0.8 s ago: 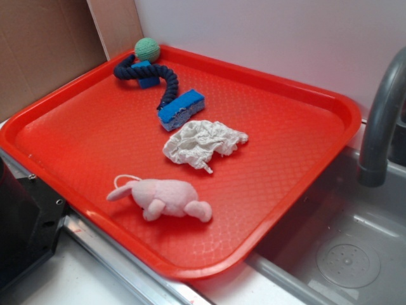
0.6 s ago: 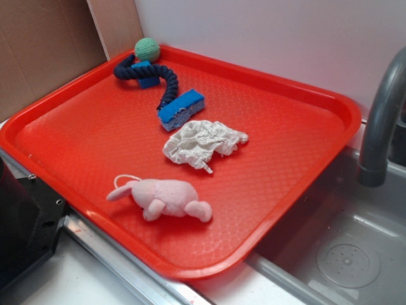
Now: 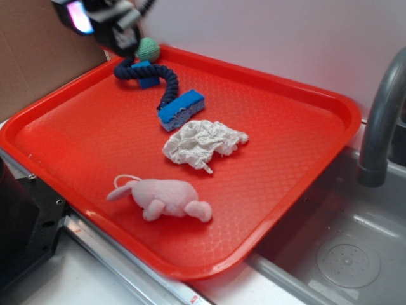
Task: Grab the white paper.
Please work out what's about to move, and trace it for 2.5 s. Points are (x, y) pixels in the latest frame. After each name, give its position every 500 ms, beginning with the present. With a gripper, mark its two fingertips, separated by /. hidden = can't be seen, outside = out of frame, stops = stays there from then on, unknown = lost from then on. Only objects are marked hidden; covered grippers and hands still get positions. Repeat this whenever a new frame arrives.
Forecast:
crumpled white paper: (203, 144) (203, 144) (204, 147) (197, 157) (170, 166) (99, 71)
pink plush bunny: (162, 199) (162, 199) (162, 199) (162, 199) (154, 205) (154, 205)
black robot gripper: (130, 53)/(116, 43) (194, 137)/(181, 110) (212, 162)/(201, 138) (204, 177)/(198, 159) (178, 184)/(173, 169) (121, 74)/(111, 62)

